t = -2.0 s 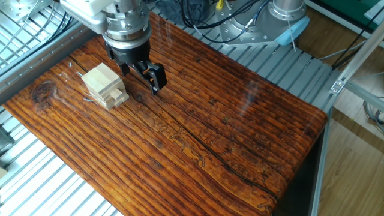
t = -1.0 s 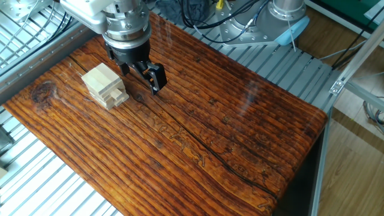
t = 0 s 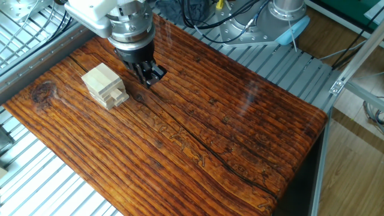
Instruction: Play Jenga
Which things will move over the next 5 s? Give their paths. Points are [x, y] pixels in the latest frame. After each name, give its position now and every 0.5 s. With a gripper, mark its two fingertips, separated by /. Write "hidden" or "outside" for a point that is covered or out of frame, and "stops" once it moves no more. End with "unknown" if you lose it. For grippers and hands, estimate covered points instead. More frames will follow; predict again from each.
gripper: [145, 82]/[144, 82] [144, 79]/[144, 79] [146, 80]/[146, 80] [149, 81]/[148, 81] [146, 81]/[146, 81] [144, 84]/[141, 86] [144, 78]/[137, 84] [142, 70]/[129, 81] [140, 72]/[128, 83] stops

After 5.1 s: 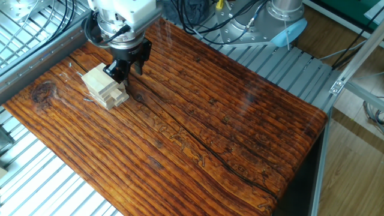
gripper: [138, 72]/[126, 83] [137, 73]/[125, 83] [134, 76]/[122, 86] [129, 79]/[118, 89] [129, 80]/[118, 91] [131, 82]/[119, 92] [129, 83]/[117, 93] [128, 84]/[116, 94] [125, 84]/[113, 93] stops

